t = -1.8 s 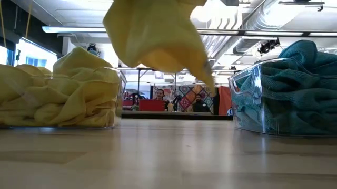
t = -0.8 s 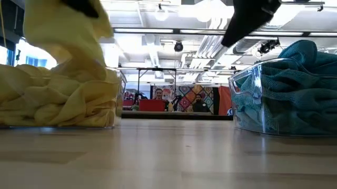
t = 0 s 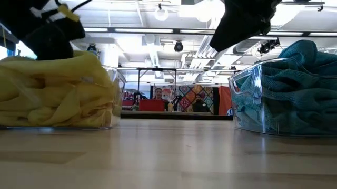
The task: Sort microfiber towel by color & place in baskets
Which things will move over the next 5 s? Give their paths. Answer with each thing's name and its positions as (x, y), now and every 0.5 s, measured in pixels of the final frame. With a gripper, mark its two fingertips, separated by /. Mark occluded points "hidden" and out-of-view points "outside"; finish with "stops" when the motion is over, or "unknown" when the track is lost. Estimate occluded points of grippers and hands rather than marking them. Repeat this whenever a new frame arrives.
yellow microfiber towel: (57, 68) (55, 51) (50, 48) (57, 54) (55, 72) (53, 59) (53, 51) (53, 47) (52, 46) (52, 48) (52, 50)
robot's left gripper: (86, 80)/(85, 79) (82, 46)/(78, 41) (54, 40)/(48, 32) (74, 53)/(72, 49) (60, 100)/(57, 99) (65, 63)/(60, 59) (69, 57)/(64, 52) (52, 48)/(46, 42) (72, 31)/(67, 22) (68, 37)/(59, 22) (52, 41)/(38, 25)
robot's right gripper: (211, 48)/(215, 51) (211, 48)/(216, 52) (211, 48)/(216, 52) (211, 48)/(215, 52) (210, 48)/(215, 51) (191, 40)/(197, 45) (128, 17)/(135, 24) (129, 31)/(135, 37) (134, 40)/(140, 46) (138, 41)/(143, 47) (142, 43)/(146, 49)

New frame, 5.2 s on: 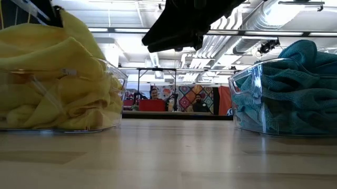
yellow microfiber towel: (52, 50) (59, 64) (57, 72) (52, 65) (50, 66) (50, 70) (51, 68) (51, 65) (51, 64) (52, 60) (54, 56)
clear basket of yellow towels: (60, 99) (60, 99) (63, 92) (60, 96) stops
robot's left gripper: (62, 33)/(52, 17) (74, 59)/(70, 51) (57, 101)/(57, 100) (59, 85)/(53, 79) (73, 67)/(66, 57) (56, 107)/(51, 106) (61, 86)/(55, 79) (82, 61)/(82, 53) (95, 74)/(99, 73) (95, 81)/(96, 82) (90, 44)/(90, 44)
robot's right gripper: (143, 44)/(147, 50) (143, 44)/(147, 50) (143, 44)/(147, 50) (143, 45)/(148, 51) (145, 49)/(150, 54) (146, 50)/(151, 55) (147, 51)/(152, 57) (148, 53)/(153, 58) stops

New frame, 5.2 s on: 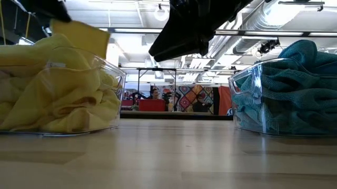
yellow microfiber towel: (55, 55) (48, 66) (47, 69) (46, 63) (46, 63) (47, 71) (50, 82) (52, 83) (53, 79) stops
robot's left gripper: (69, 18)/(69, 18) (50, 90)/(50, 90) (52, 97)/(51, 95) (54, 72)/(49, 66) (61, 41)/(57, 32) (57, 47)/(48, 36) (76, 102)/(74, 101) (78, 100)/(78, 101) (82, 70)/(81, 66) (79, 41)/(78, 40) (83, 28)/(83, 28)
robot's right gripper: (149, 55)/(154, 60) (150, 56)/(155, 61) (150, 56)/(155, 61) (150, 57)/(155, 62) (152, 59)/(157, 64) (152, 60)/(157, 65) (152, 60)/(158, 65) (153, 61)/(158, 65) stops

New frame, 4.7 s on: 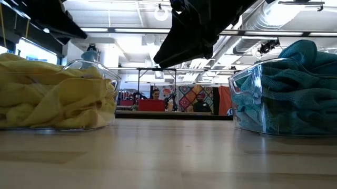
robot's left gripper: (84, 33)/(84, 32) (76, 23)/(76, 23) (76, 26)/(76, 26) (80, 34)/(80, 34) (83, 41)/(83, 41) stops
robot's right gripper: (155, 63)/(160, 67) (154, 62)/(159, 67) (155, 63)/(160, 68) (155, 64)/(160, 68) (158, 67)/(158, 67) (176, 60)/(176, 60) (215, 43)/(215, 43) (243, 50)/(243, 50) (256, 45)/(256, 45) (263, 46)/(263, 46) (263, 48)/(263, 48)

